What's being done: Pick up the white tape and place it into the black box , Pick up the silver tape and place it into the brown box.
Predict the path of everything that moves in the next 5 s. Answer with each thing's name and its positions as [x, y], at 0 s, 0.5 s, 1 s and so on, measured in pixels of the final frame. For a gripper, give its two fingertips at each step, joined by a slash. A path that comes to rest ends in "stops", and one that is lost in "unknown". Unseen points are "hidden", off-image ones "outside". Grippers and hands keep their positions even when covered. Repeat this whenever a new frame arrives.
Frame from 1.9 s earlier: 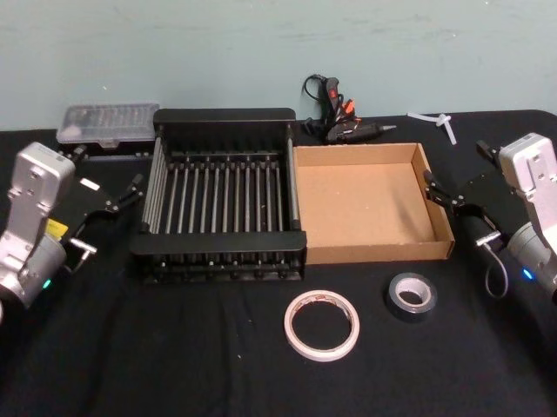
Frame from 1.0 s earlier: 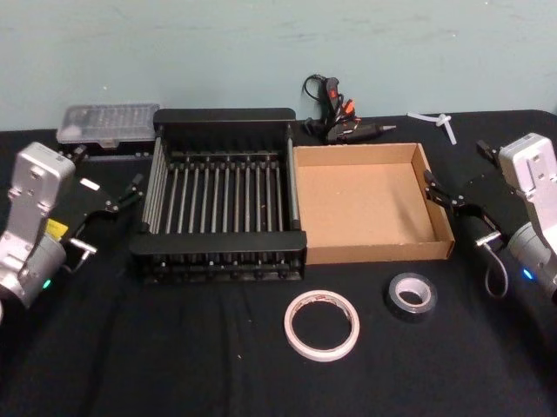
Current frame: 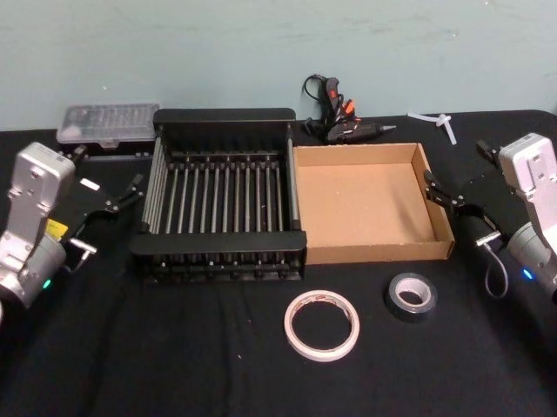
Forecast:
robot's right gripper: [425, 168]/[474, 143] [424, 167]/[473, 142] [423, 170]/[473, 146] [419, 188]/[469, 163] [424, 227]/[473, 202] [419, 267]/[466, 243] [414, 282]/[459, 261] [405, 283]/[449, 262] [405, 284]/[449, 263] [408, 282]/[447, 264] [418, 277]/[437, 269]

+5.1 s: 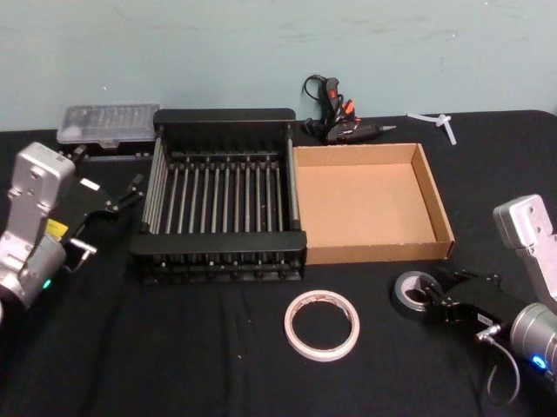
silver tape roll: [416, 296] [419, 295] [415, 280] [410, 230] [402, 186] [385, 167] [373, 174] [371, 179] [378, 182] [385, 184] [385, 184]
robot's right gripper: [420, 277]/[436, 270] [426, 275]/[433, 272] [425, 258]/[432, 254] [422, 211]/[429, 207] [414, 158]/[421, 155] [395, 143]/[402, 140] [380, 155]/[387, 153] [379, 157]/[386, 155] [368, 159]/[393, 151] [360, 162]/[402, 148] [360, 161]/[403, 148]

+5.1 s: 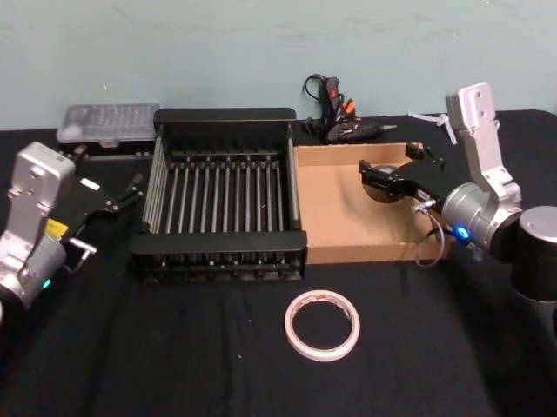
robot's right gripper: [361, 159]/[404, 146] [362, 166]/[405, 147] [358, 215]/[400, 189] [348, 270]/[388, 240] [332, 305]/[371, 271] [326, 315]/[363, 281] [324, 318]/[361, 284] stops

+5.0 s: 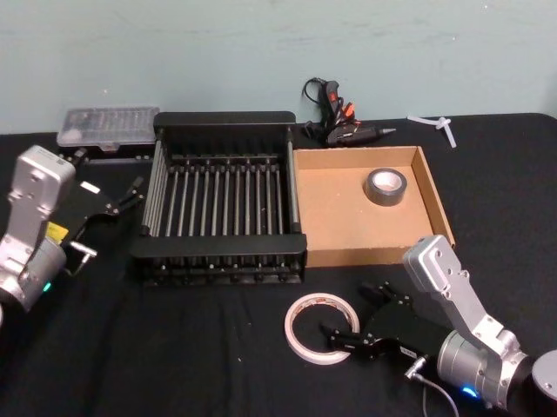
white tape roll: [322, 326] [322, 326] [322, 326] [325, 330] [325, 324] [326, 319] [320, 292] [309, 246] [290, 196] [265, 159] [246, 168]
robot's right gripper: [322, 319]/[359, 284] [322, 319]/[359, 284] [329, 312]/[351, 290] [339, 305]/[345, 299] [340, 304]/[344, 300] [339, 287]/[343, 284] [332, 259]/[336, 255] [324, 211]/[328, 207] [306, 160]/[310, 156] [282, 129]/[286, 126] [260, 138]/[264, 136]

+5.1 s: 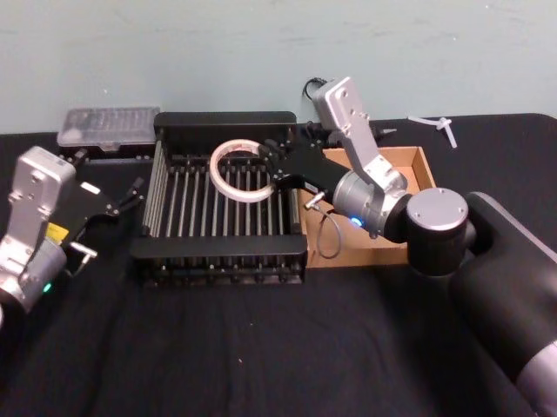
white tape roll: [243, 170] [242, 189] [246, 202] stops
robot's right gripper: [258, 144]/[262, 141] [256, 152]/[260, 149] [248, 154]/[264, 143] [239, 160]/[272, 137] [237, 163]/[275, 135] [256, 139]/[297, 113] [328, 107]/[376, 88] [388, 129]/[436, 115] [395, 155]/[442, 142] stops

